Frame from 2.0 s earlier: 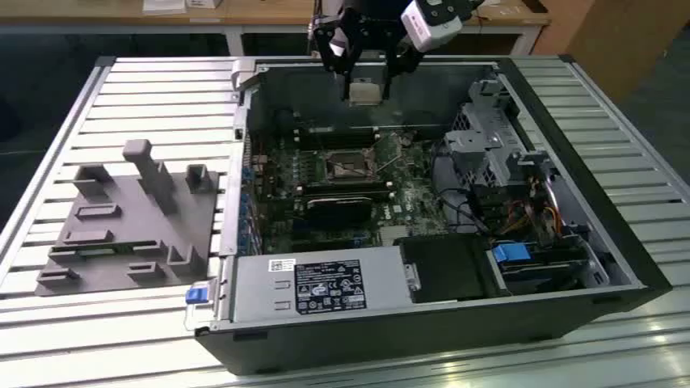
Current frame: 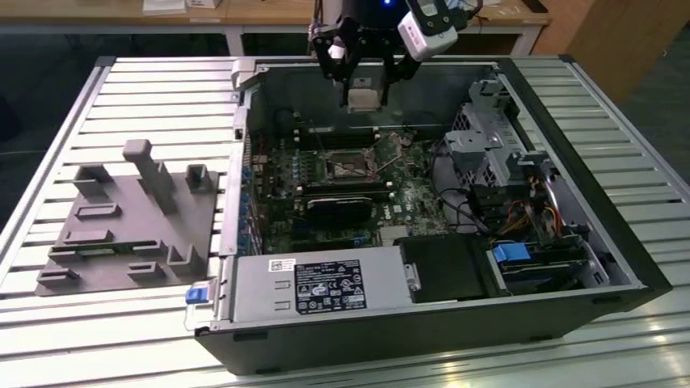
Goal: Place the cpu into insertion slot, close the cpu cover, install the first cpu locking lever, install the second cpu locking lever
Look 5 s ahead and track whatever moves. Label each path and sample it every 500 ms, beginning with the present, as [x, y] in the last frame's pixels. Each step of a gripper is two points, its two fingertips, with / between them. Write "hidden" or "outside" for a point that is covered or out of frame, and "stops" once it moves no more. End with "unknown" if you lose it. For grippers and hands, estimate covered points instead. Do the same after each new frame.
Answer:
silver CPU chip: [363, 100] [361, 104] [359, 107] [357, 110] [355, 114] [354, 117] [354, 122] [354, 127] [353, 131] stops
gripper: [378, 111]/[347, 111] [375, 115]/[345, 116] [373, 119]/[343, 119] [370, 121]/[341, 121] [369, 123]/[340, 123] [368, 126]/[340, 126] [367, 130]/[339, 130] [366, 134]/[339, 134] [366, 138]/[339, 138] stops

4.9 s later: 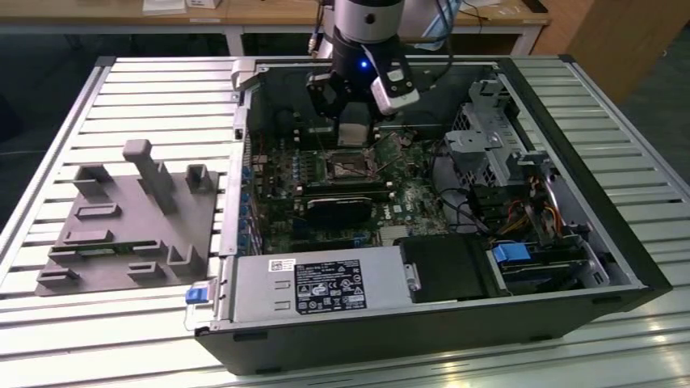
gripper: [366, 142]/[340, 140] [367, 143]/[340, 140] [368, 145]/[341, 139] [368, 146]/[342, 139] [368, 147]/[343, 139] [368, 149]/[345, 138] [369, 150]/[346, 138] [368, 152]/[347, 139] stops

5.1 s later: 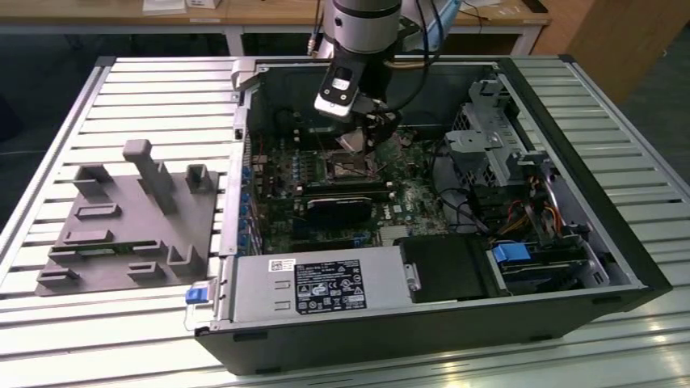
silver CPU chip: [354, 141] [354, 143] [354, 144] [355, 145] [355, 146] [356, 148] [355, 149] [355, 152] stops
gripper: [367, 157]/[352, 140] [367, 158]/[353, 141] [366, 160]/[354, 142] [365, 162]/[356, 143] [364, 163]/[357, 144] [364, 165]/[358, 145] [363, 166]/[358, 147] [361, 169]/[357, 149] [360, 171]/[355, 151] stops

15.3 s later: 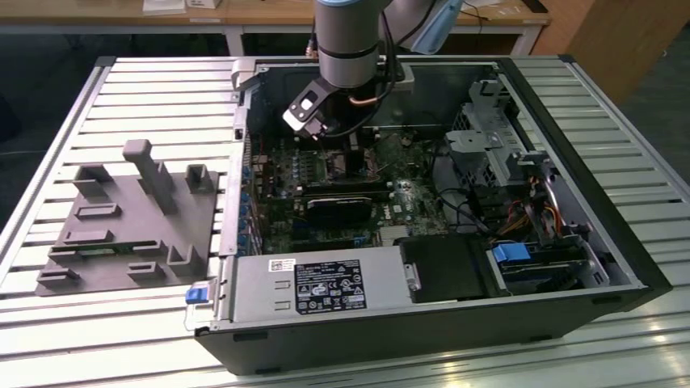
gripper: [353, 180]/[350, 158] [353, 177]/[350, 155] [353, 176]/[350, 155] [353, 176]/[350, 155] [353, 175]/[350, 157] [352, 172]/[351, 161] [352, 167]/[352, 166] [352, 166]/[352, 166] [352, 164]/[352, 164] [352, 160]/[352, 160] [352, 156]/[352, 156]

